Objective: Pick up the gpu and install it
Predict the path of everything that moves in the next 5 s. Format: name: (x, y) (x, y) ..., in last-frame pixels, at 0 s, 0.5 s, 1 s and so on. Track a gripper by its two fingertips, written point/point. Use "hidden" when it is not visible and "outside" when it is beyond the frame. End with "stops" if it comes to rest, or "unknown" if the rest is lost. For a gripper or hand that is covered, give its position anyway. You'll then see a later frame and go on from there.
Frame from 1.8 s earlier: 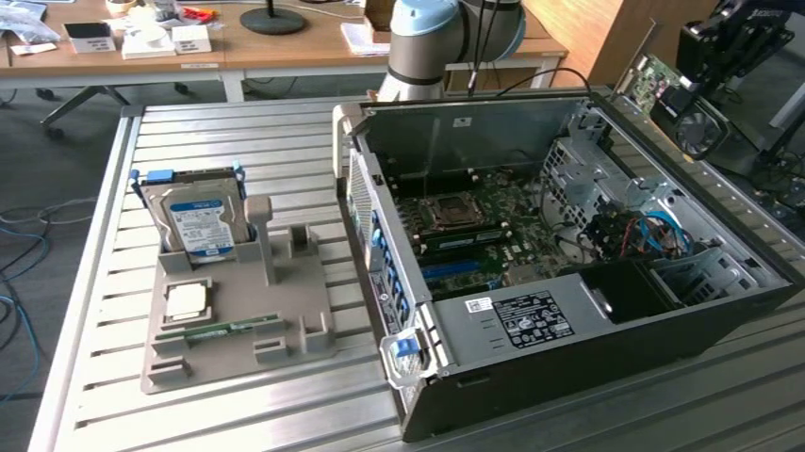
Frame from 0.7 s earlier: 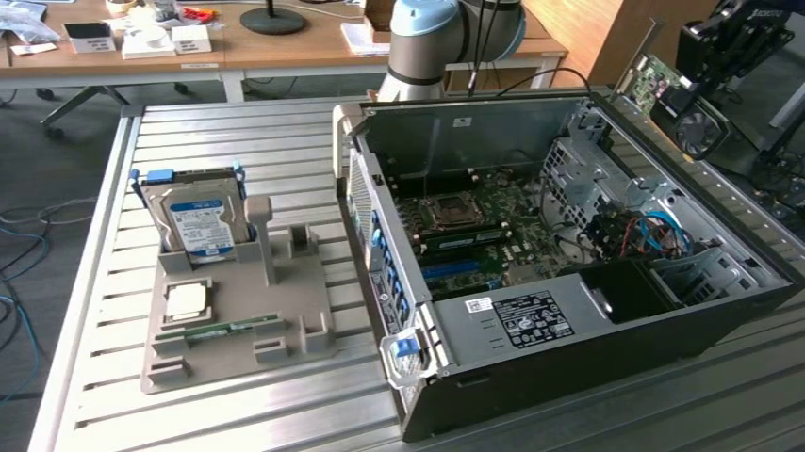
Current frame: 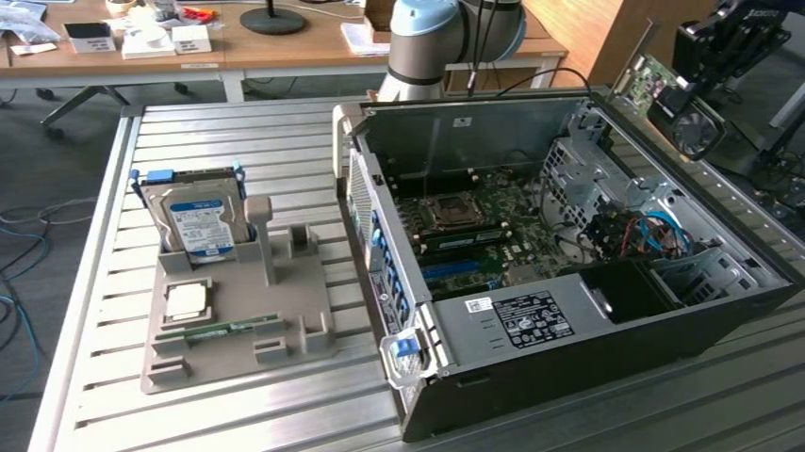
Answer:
green graphics card with black fan: (668, 104) (663, 104) (659, 104) (655, 104) (650, 105) (645, 105) (640, 105) (635, 105) (630, 105) (625, 105) (623, 105)
gripper: (696, 92)/(685, 93) (692, 92)/(680, 93) (687, 93)/(675, 94) (682, 93)/(670, 95) (677, 94)/(665, 95) (673, 94)/(661, 96) (667, 95)/(654, 96) (660, 96)/(648, 97) (653, 96)/(641, 98) (647, 97)/(634, 99) (641, 98)/(629, 99)

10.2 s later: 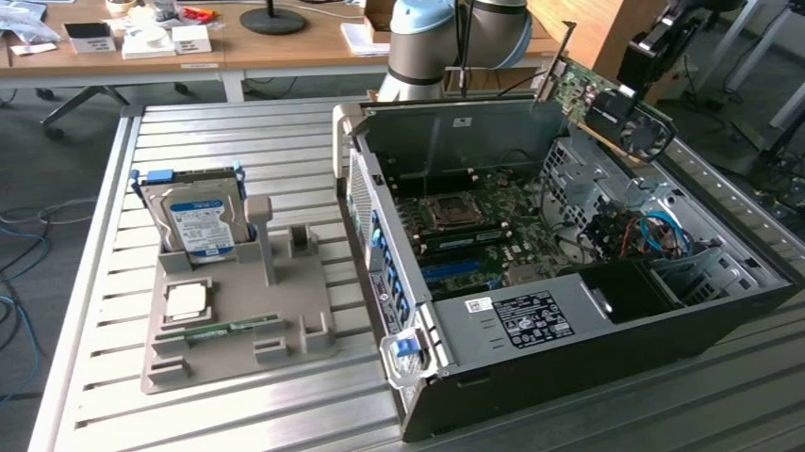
green graphics card with black fan: (608, 105) (606, 106) (604, 107) (602, 107) (601, 108) (599, 109) (597, 110) (596, 111) stops

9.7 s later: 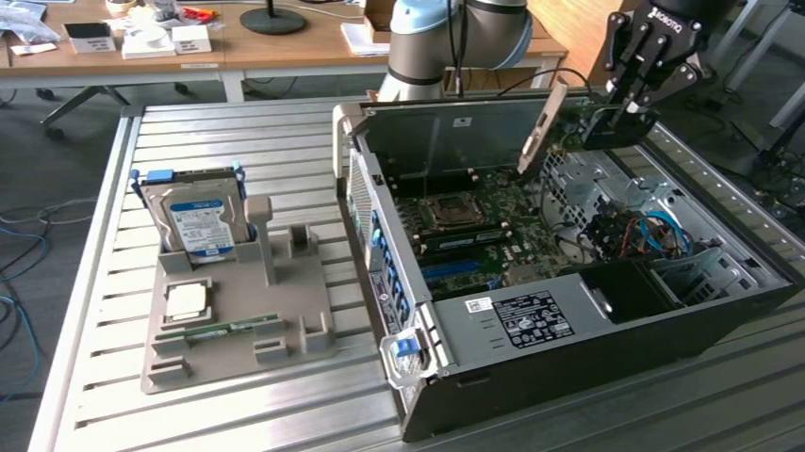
green graphics card with black fan: (589, 126) (587, 126) (586, 126) (586, 126) (586, 126) (580, 127) (571, 128) stops
gripper: (613, 106)/(621, 116) (611, 106)/(619, 116) (610, 106)/(618, 116) (610, 106)/(618, 116) (610, 106)/(618, 116) (607, 107)/(615, 116) (593, 109)/(601, 119) stops

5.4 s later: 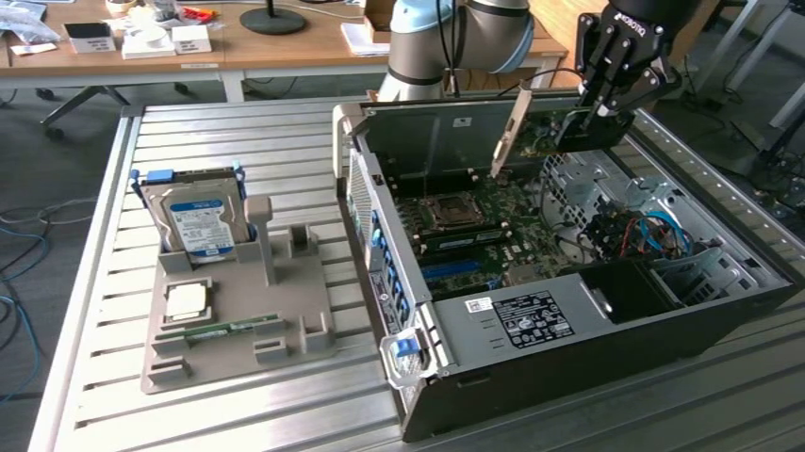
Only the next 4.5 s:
green graphics card with black fan: (561, 129) (561, 129) (560, 130) (557, 135) (554, 140) (550, 145) (547, 149) stops
gripper: (585, 110)/(593, 120) (585, 110)/(593, 120) (585, 110)/(593, 120) (584, 111)/(592, 121) (582, 116)/(590, 126) (578, 121)/(585, 131) (571, 128)/(578, 138) (569, 131)/(576, 141) stops

